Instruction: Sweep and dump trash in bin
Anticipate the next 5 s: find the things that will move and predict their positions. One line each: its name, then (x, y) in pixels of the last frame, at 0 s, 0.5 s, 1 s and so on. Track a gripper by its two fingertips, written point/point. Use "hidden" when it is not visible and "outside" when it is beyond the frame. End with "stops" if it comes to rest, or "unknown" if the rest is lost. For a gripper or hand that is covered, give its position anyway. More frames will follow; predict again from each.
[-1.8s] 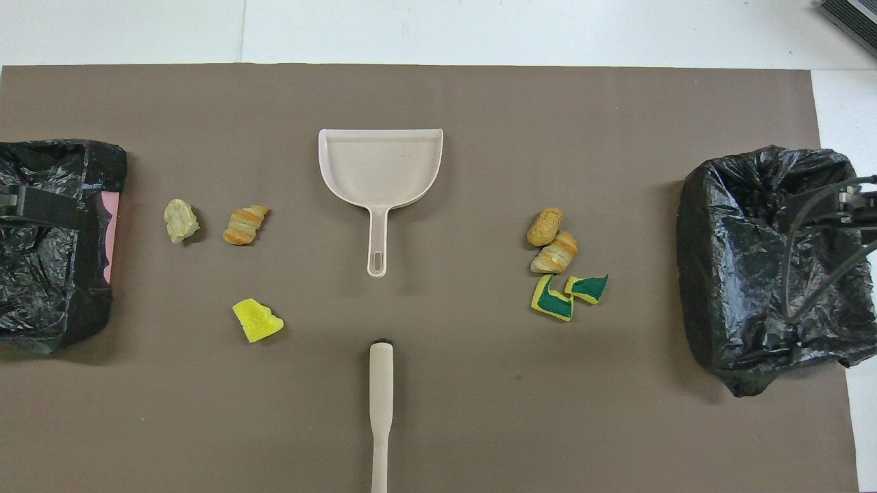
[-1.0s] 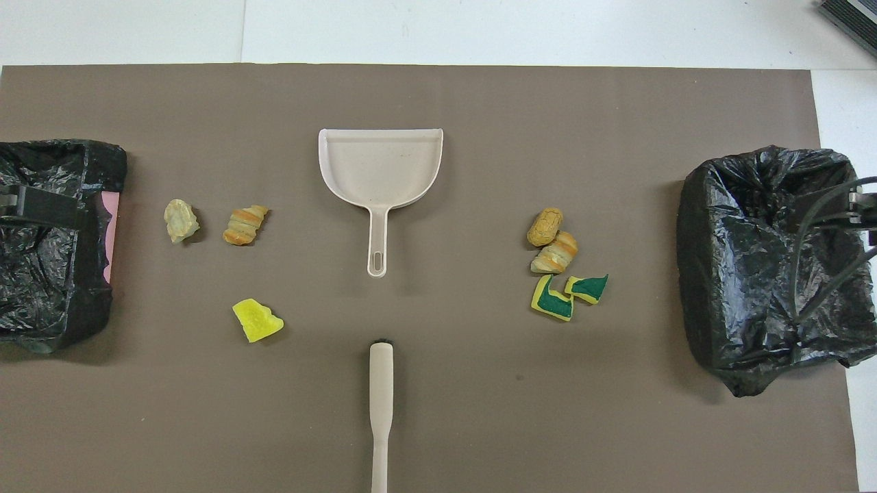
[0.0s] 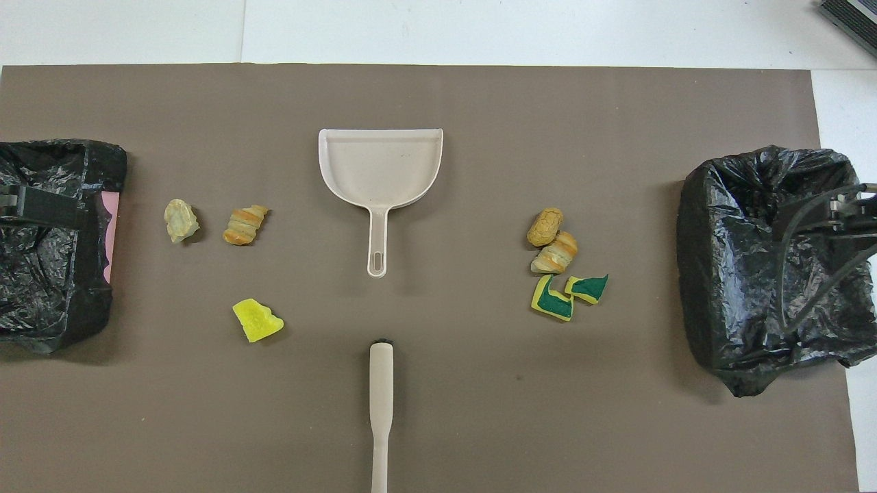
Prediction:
beige dustpan: (381, 183) (381, 183) (381, 183) (381, 183) (381, 183) (381, 183) (380, 182) (399, 161) (421, 149) (433, 171) (434, 233)
beige hand brush: (381, 419) (381, 419) (381, 419) (381, 419) (381, 419) (381, 419) (381, 419) (379, 421) (355, 400) (279, 333) (167, 270)
robot's left gripper: (72, 219)/outside (72, 219)/outside (75, 219)/outside (191, 273)/(110, 267) (312, 403)/(243, 397) (376, 457)/(317, 453) (392, 460)/(346, 460) (391, 472)/(365, 472) (376, 465)/(361, 466) (291, 371)/(275, 375) (167, 312)/(151, 313)
robot's right gripper: (857, 240)/(779, 232) (806, 223)/(732, 222) (665, 194)/(601, 199) (515, 207)/(458, 210) (449, 218)/(396, 220) (415, 231)/(364, 236) (404, 237)/(374, 241) (405, 225)/(388, 224) (436, 206)/(418, 205) (479, 228)/(462, 235) (497, 247)/(486, 262)

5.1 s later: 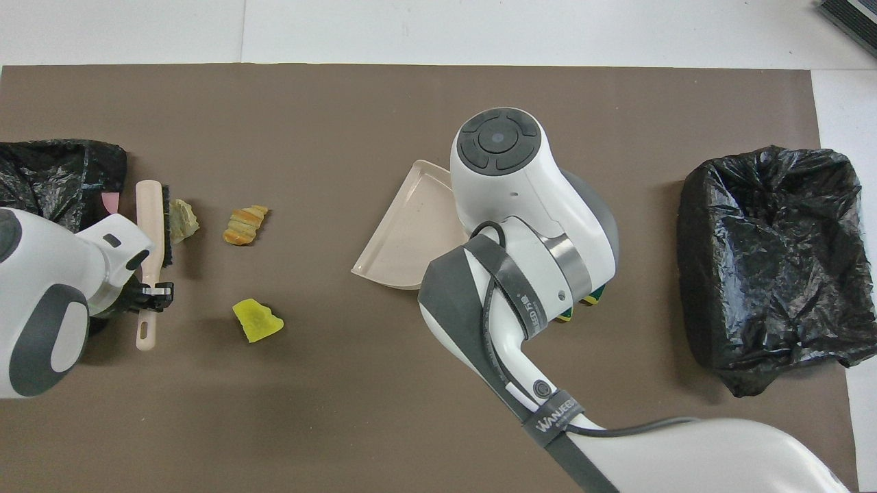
beige dustpan: (434, 242) (431, 270) (438, 275) (436, 271) (437, 272) (440, 275) (421, 291) (413, 301) (413, 304) (419, 301) (422, 299)
beige hand brush: (149, 260) (157, 244) (196, 244) (297, 272) (350, 302) (344, 311) (315, 332) (250, 361) (263, 348) (319, 338) (353, 329)
pale pastry piece: (181, 220) (185, 221) (224, 227) (328, 258) (391, 289) (396, 294) (379, 318) (373, 327) (374, 331) (379, 327) (385, 323)
striped croissant piece: (245, 225) (246, 225) (256, 226) (361, 256) (430, 281) (433, 283) (415, 301) (408, 309) (409, 313) (414, 311) (417, 308)
yellow sponge piece: (256, 320) (256, 320) (256, 320) (256, 320) hidden hidden hidden hidden (292, 300) (338, 295) (370, 289)
robot's left gripper: (155, 303)/(139, 305) (152, 282)/(137, 281) (192, 284)/(179, 279) (287, 307)/(275, 301) (346, 346)/(334, 340) (343, 353)/(328, 352) (319, 370)/(304, 375) (246, 401)/(230, 407) (279, 385)/(264, 390) (335, 377)/(320, 379) (374, 356)/(359, 358)
robot's right gripper: (500, 251)/(491, 267) (505, 262)/(503, 280) (507, 263)/(505, 280) (503, 260)/(501, 278) (509, 263)/(507, 280) (508, 259)/(509, 276) (484, 271)/(487, 288) (480, 279)/(483, 297) (483, 283)/(486, 300) (488, 281)/(490, 298) (496, 277)/(497, 294)

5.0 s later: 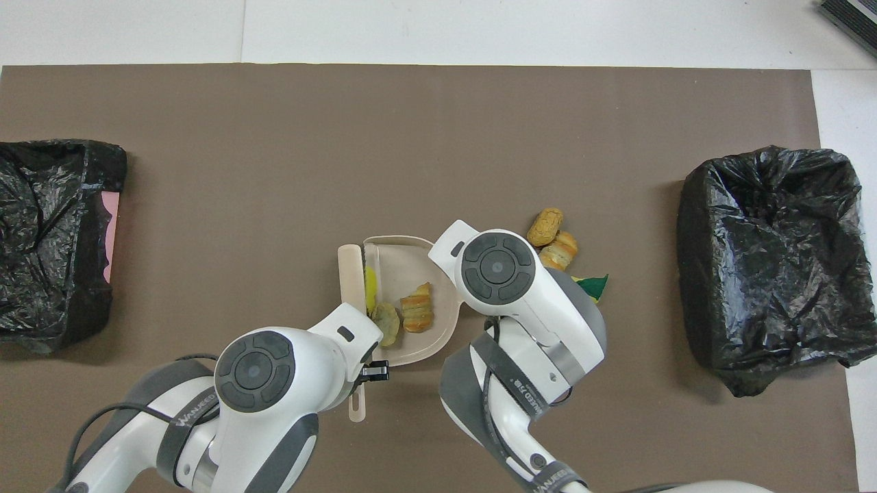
beige dustpan: (422, 299) (431, 295) (442, 276) (454, 269) (466, 280) (460, 290) (451, 301) (449, 303) (461, 292) (498, 281) (602, 269)
beige hand brush: (354, 329) (384, 279) (362, 301) (356, 309) (352, 307) (343, 304) (343, 326) (382, 339) (381, 347) (384, 384) (392, 422)
pale pastry piece: (385, 323) (396, 314) (381, 299) (378, 295) (380, 304) (380, 304) (381, 305) (413, 312) (430, 304) (467, 294) (570, 286)
striped croissant piece: (417, 308) (425, 304) (436, 289) (446, 281) (459, 292) (454, 301) (444, 312) (448, 315) (461, 306) (500, 295) (605, 283)
yellow sponge piece: (370, 289) (398, 269) (376, 245) (377, 262) (374, 264) (371, 266) (374, 269) (417, 270) (440, 260) (475, 248) (575, 237)
robot's left gripper: (374, 356)/(359, 357) (398, 318)/(383, 320) (373, 342)/(358, 343) (367, 349)/(352, 351) (366, 347)/(351, 349) (351, 344)/(336, 346) (344, 366)/(330, 367) (392, 382)/(378, 381) (391, 385)/(376, 385) (392, 422)/(377, 424) outside
robot's right gripper: (496, 277)/(497, 294) (502, 278)/(503, 296) (520, 267)/(520, 284) (533, 261)/(533, 279) (547, 273)/(546, 291) (536, 277)/(537, 294) (522, 290)/(523, 307) (522, 291)/(522, 309) (536, 284)/(535, 301) (574, 271)/(574, 289) (694, 242)/(698, 262)

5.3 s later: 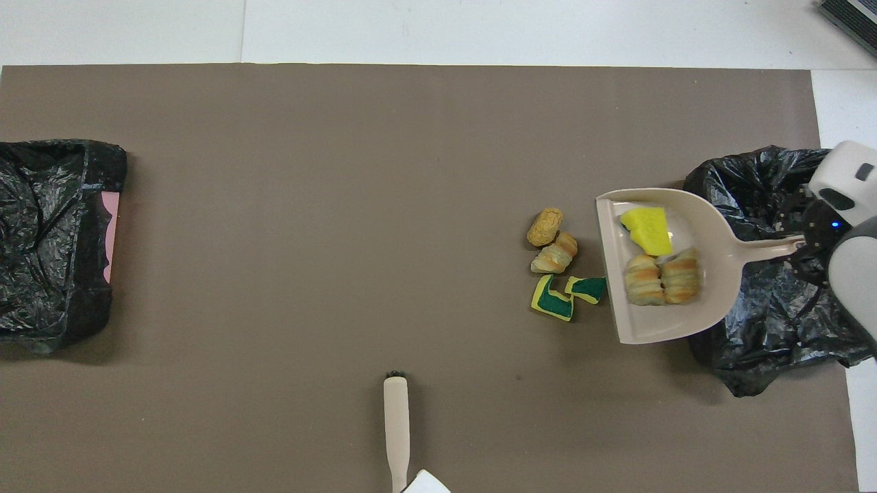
beige dustpan: (678, 262) (799, 265) (842, 266) (866, 262) (872, 244) (849, 263) (713, 237) (602, 210) (541, 190) (496, 196) (429, 202)
pale pastry piece: (644, 281) (762, 281) (786, 284) (790, 286) (789, 286) (789, 286) hidden hidden (789, 286) stops
striped croissant piece: (681, 277) (801, 279) (825, 281) (828, 282) (825, 282) (825, 282) (825, 282) hidden (825, 282) stops
yellow sponge piece: (648, 230) (769, 231) (815, 236) (836, 240) (821, 234) (821, 234) (821, 234) hidden (821, 234) stops
robot's left gripper: outside outside (426, 480)/(371, 482) (383, 337)/(324, 331) (258, 229)/(186, 220) (88, 219)/outside (60, 243)/outside (47, 243)/outside stops
robot's right gripper: (785, 238)/(790, 258) outside outside outside outside outside (810, 229)/(808, 250) (686, 241)/(675, 257) (591, 254)/(574, 263) (508, 265)/(490, 266) (427, 261)/(410, 260)

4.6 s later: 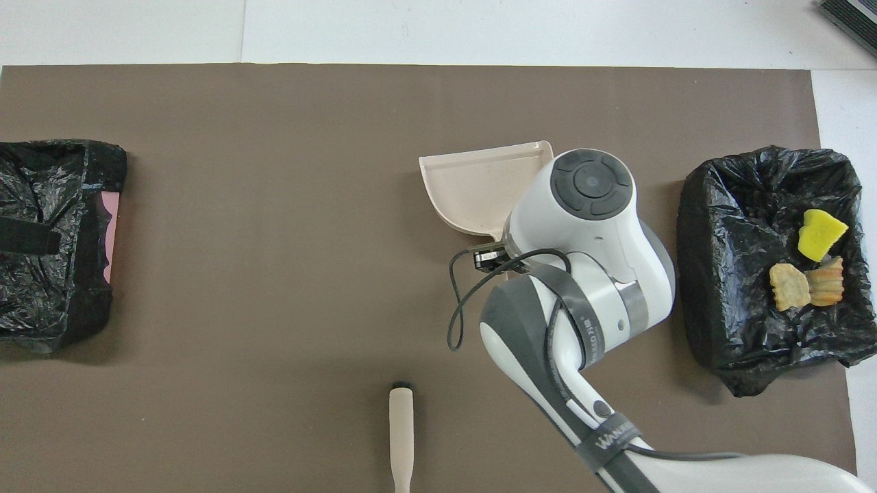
beige dustpan: (491, 197) (420, 203) (418, 203) (418, 203) (418, 203) (418, 203) (418, 203) (422, 200) (425, 192) (414, 198) (415, 234)
beige hand brush: (401, 449) (401, 449) (401, 449) (401, 449) (401, 449) (401, 449) (401, 449) (405, 448) (432, 434) (499, 390) (587, 325)
robot's left gripper: (46, 244)/outside (47, 248)/outside (56, 246)/outside (163, 221)/(82, 204) (303, 209)/(236, 194) (408, 226)/(352, 216) (424, 242)/(373, 234) (436, 258)/(395, 251) (419, 253)/(402, 250) (378, 263)/(362, 254) (362, 281)/(350, 267)
robot's right gripper: (496, 264)/(478, 265) (426, 260)/(409, 259) (465, 256)/(412, 253) (476, 340)/(416, 341) (457, 431)/(399, 434) (435, 489)/(380, 492) outside outside (437, 488)/(423, 487) (502, 424)/(487, 421) (596, 357)/(580, 354)

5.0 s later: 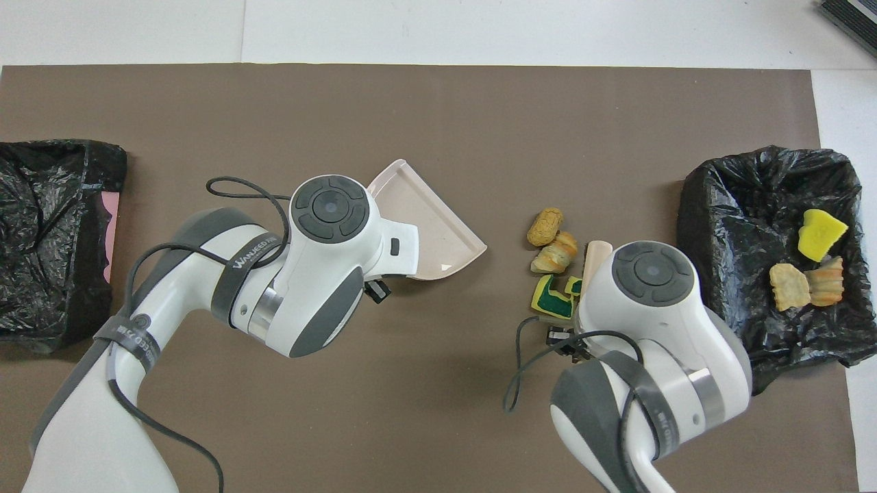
beige dustpan: (415, 234) (418, 250) (429, 274) (437, 289) (432, 286) (419, 275) (408, 263) (407, 262) (403, 261) (401, 260) (386, 256)
beige hand brush: (588, 325) (622, 310) (580, 310) (541, 310) (515, 304) (519, 284) (570, 247) (526, 260) (498, 281) (493, 292) (518, 298)
golden brown nugget: (544, 226) (544, 226) (529, 221) (519, 217) (519, 217) (519, 218) (516, 218) (484, 224) (450, 234) (431, 240) (419, 238)
striped croissant piece: (555, 253) (555, 253) (537, 253) (515, 252) (478, 248) (434, 238) (421, 227) (415, 228) (403, 230) (397, 231) (386, 224)
green and yellow sponge piece: (552, 300) (552, 300) (529, 306) (505, 312) (475, 313) (445, 301) (436, 290) (434, 290) (431, 288) (429, 288) (411, 286)
green and yellow sponge piece: (586, 288) (586, 288) (549, 285) (515, 283) (473, 280) (422, 272) (410, 263) (406, 264) (399, 265) (395, 266) (381, 260)
robot's left gripper: (362, 281)/(350, 267) (357, 297)/(349, 281) (372, 322)/(366, 305) (369, 324)/(363, 307) (361, 316)/(354, 300) (350, 306)/(343, 290) (345, 303)/(338, 287) (344, 302)/(337, 287) (341, 302)/(333, 286) (339, 300)/(332, 284) (319, 287)/(314, 270)
robot's right gripper: (596, 357)/(581, 354) (640, 349)/(625, 347) (606, 346)/(592, 344) (534, 339)/(521, 338) (486, 344)/(472, 344) (561, 297)/(546, 298) (588, 273)/(575, 276) (511, 294)/(498, 300) (502, 304)/(490, 311) (524, 324)/(512, 334) (544, 328)/(530, 333)

